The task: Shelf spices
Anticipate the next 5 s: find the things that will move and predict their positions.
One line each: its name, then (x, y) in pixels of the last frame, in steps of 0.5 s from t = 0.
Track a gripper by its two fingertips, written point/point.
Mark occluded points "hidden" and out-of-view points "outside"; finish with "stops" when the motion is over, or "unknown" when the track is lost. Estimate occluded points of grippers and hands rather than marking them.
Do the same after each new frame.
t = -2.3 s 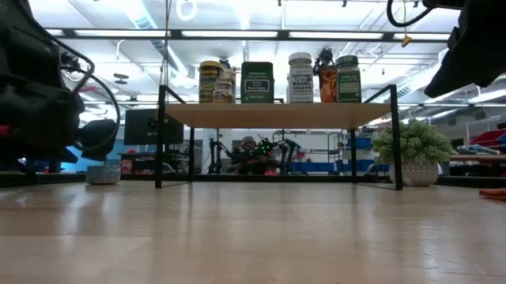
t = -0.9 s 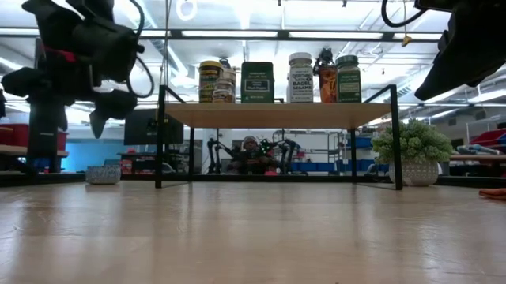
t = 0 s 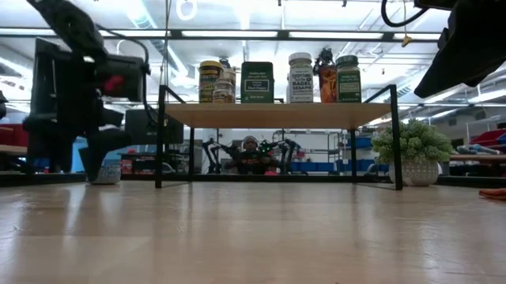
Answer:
small blue-gray patterned container: (104, 174) (115, 173) stops
robot's left gripper: (69, 172)/(93, 180) (100, 168)/(125, 171) (120, 172)/(143, 171) (137, 103)/(156, 93) (171, 24)/outside (180, 20)/outside (155, 85)/(127, 60) (150, 104)/(127, 85) (128, 84)/(104, 65) (135, 76)/(122, 63) (131, 74)/(110, 57)
robot's right gripper: (419, 96)/(419, 96) (412, 98)/(412, 98) (406, 99)/(406, 100) (406, 98)/(406, 98) (406, 97)/(406, 97) (405, 95)/(405, 95) (401, 94)/(401, 94) (391, 95)/(391, 95) (391, 95)/(391, 95) (392, 85)/(392, 86) (389, 85)/(389, 85)

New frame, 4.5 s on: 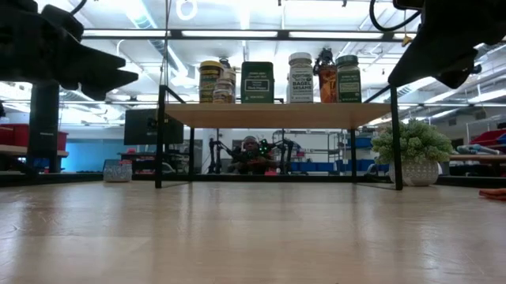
robot's left gripper: (135, 76)/(122, 63) (131, 74)/(110, 57) (132, 58)/(111, 40) stops
robot's right gripper: (392, 85)/(392, 86) (389, 85)/(389, 85) (388, 86)/(388, 86) (418, 126)/(418, 126) (459, 147)/(458, 148) (424, 133)/(423, 133) (401, 131)/(401, 131) (396, 117)/(396, 118) (407, 88)/(407, 89) (400, 87)/(400, 87) (399, 86)/(399, 87)

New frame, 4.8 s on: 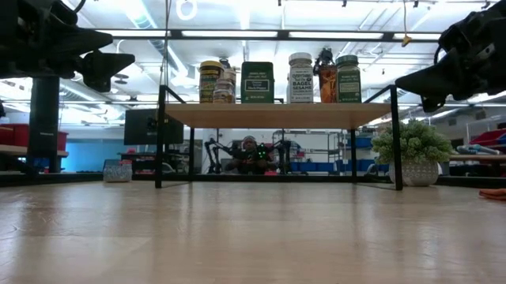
robot's right gripper: (399, 87)/(398, 88) (400, 79)/(400, 79) (401, 74)/(400, 74) (400, 71)/(400, 71) (401, 74)/(400, 75) (400, 108)/(399, 108) (401, 136)/(401, 136) stops

